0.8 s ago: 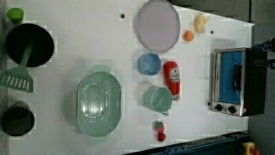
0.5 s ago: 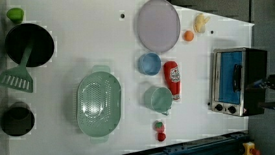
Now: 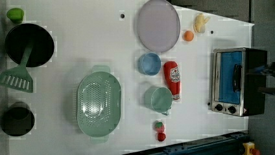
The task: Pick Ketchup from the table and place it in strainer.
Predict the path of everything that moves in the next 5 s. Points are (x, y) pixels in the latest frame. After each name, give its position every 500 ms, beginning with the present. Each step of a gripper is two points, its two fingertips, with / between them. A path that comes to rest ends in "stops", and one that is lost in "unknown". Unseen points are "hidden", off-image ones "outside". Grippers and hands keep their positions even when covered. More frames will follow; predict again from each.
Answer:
red plush ketchup bottle: (173, 79) (173, 79) (173, 79) (173, 79) (175, 81) (184, 84) (201, 89) (181, 89) (146, 97) (110, 108) (103, 107)
black two-finger robot gripper: (247, 72)/(258, 90) (213, 75)/(220, 81) (186, 74)/(191, 74) (173, 75)/(179, 75) (168, 78)/(175, 79) (177, 79)/(183, 80) (193, 83)/(199, 83) (174, 85)/(180, 85) (138, 92)/(145, 93) (101, 100)/(108, 102) (95, 98)/(103, 99)

